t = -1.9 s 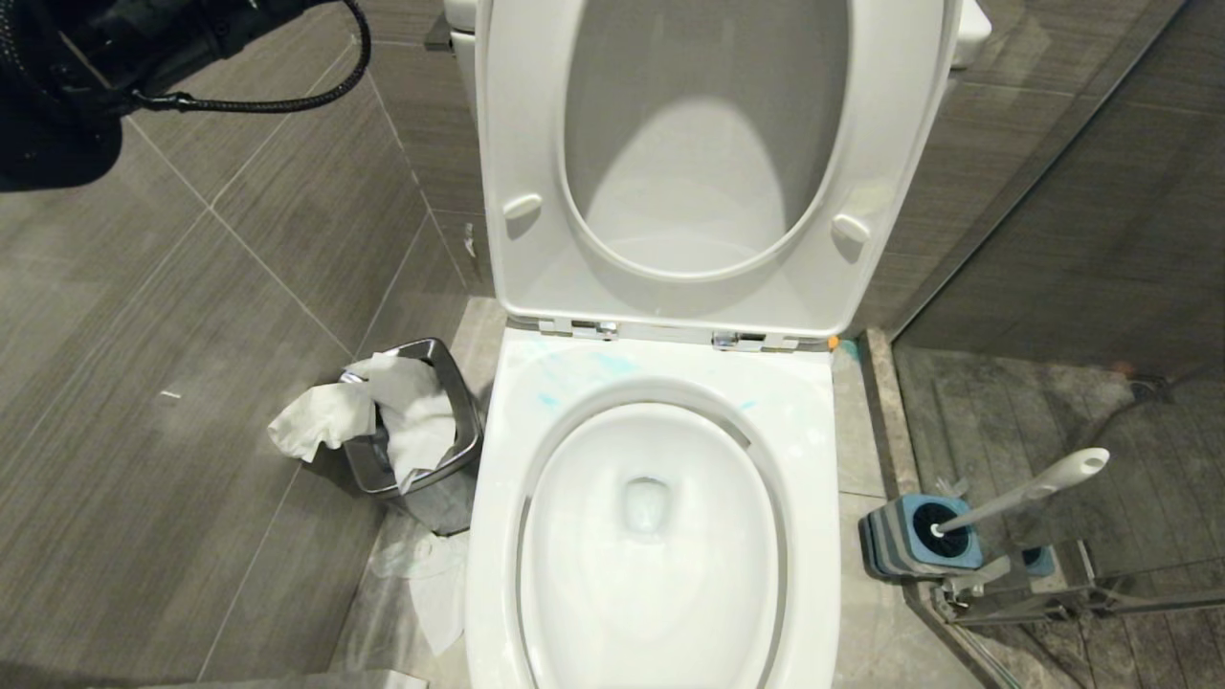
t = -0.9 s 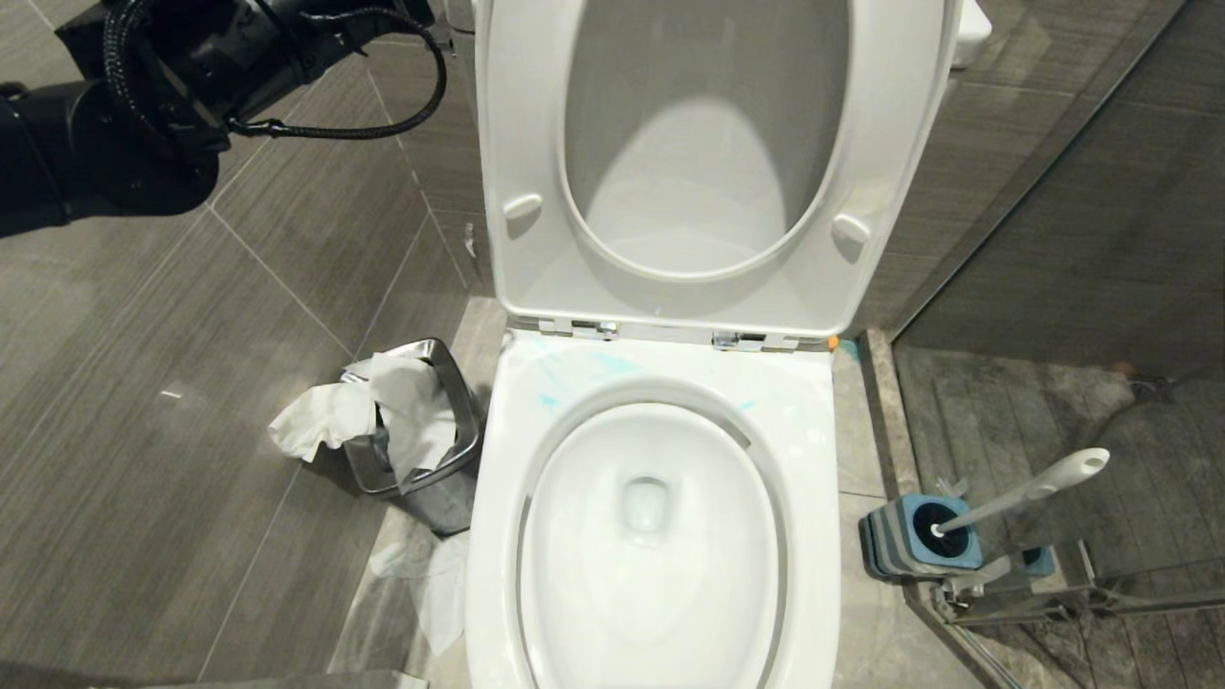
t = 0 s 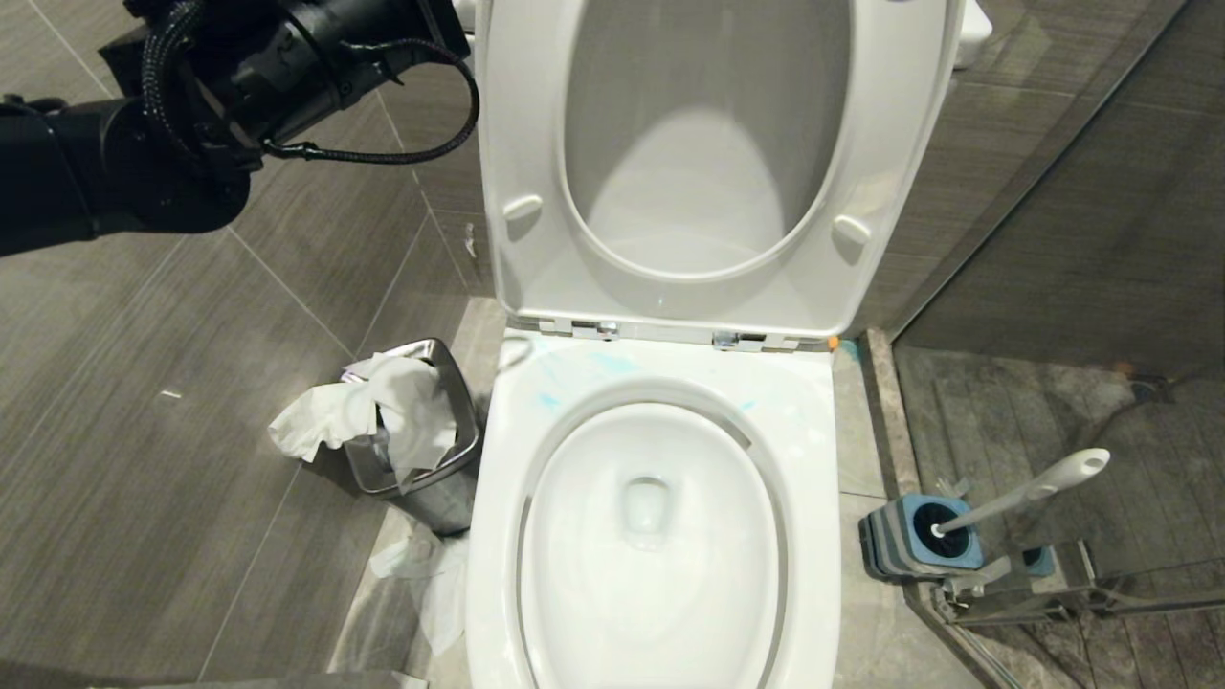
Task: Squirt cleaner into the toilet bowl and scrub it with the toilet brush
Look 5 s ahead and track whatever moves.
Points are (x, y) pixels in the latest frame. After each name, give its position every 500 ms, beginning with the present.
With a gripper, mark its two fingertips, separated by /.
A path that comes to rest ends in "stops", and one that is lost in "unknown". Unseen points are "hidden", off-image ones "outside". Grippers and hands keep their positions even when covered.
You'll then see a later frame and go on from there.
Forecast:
white toilet seat: (710, 149) (715, 152) (729, 177) (746, 207) (756, 241) (729, 301) (701, 360) (679, 412) (678, 433) (677, 458) (676, 478)
white toilet lid: (710, 134) (716, 137) (728, 134) (740, 129) (747, 131) (726, 182) (704, 233) (687, 277) (685, 291) (686, 312) (687, 358)
robot's left gripper: outside outside (448, 109)/(450, 109) (339, 168)/(340, 168) (313, 223)/(315, 223) (305, 222)/(307, 222) (307, 225)/(309, 226) (320, 250)/(323, 250) (373, 169)/(375, 169) (493, 192)/(496, 193) (533, 315)/(535, 315)

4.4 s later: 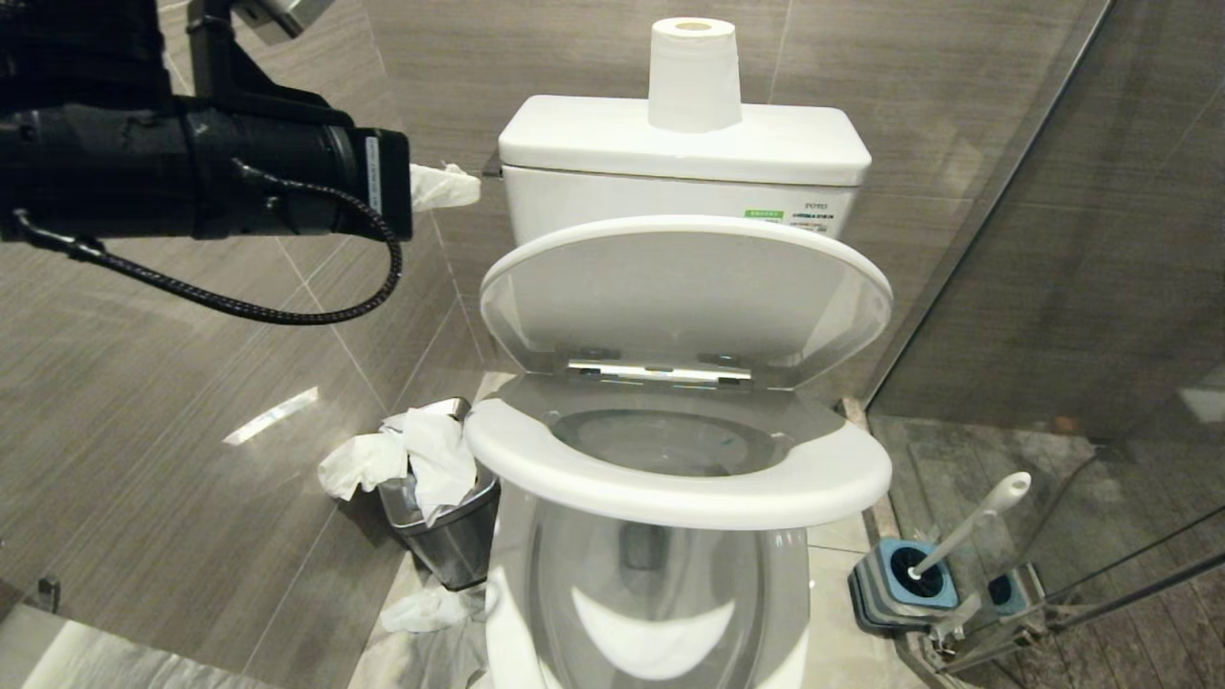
white toilet seat: (678, 454) (676, 474) (676, 494) (676, 515) (670, 542) (665, 548) (662, 553) stops
white toilet lid: (685, 302) (687, 348) (684, 412) (679, 483) (672, 525) (667, 533) (662, 536) stops
robot's left gripper: (470, 187)/(472, 187) (536, 284)/(538, 285) (534, 373)/(536, 374) (563, 440)/(565, 442) (550, 484)/(552, 485) (555, 497)/(557, 498) (570, 501)/(572, 502) (578, 529)/(580, 529) (579, 547)/(581, 548) (581, 553)/(583, 553) (580, 530)/(582, 530)

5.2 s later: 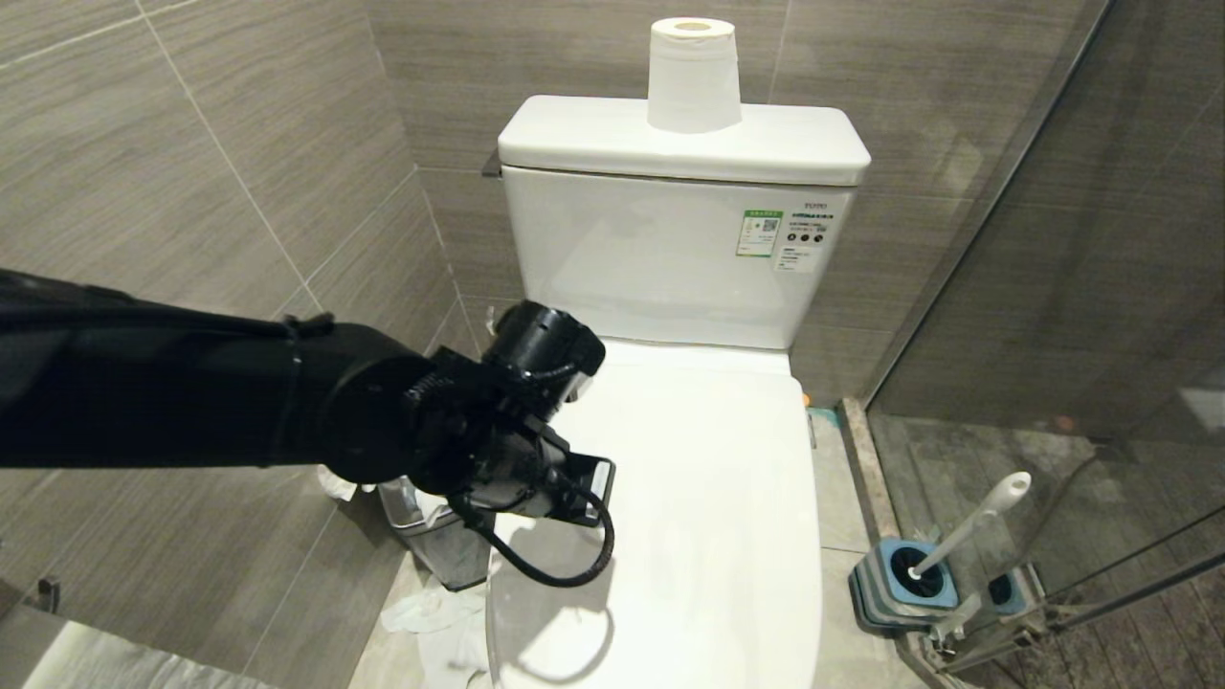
robot's left gripper: (578, 490)/(581, 491) (539, 372)/(542, 372) (433, 250)/(436, 250) (339, 104)/(343, 104) outside outside outside stops

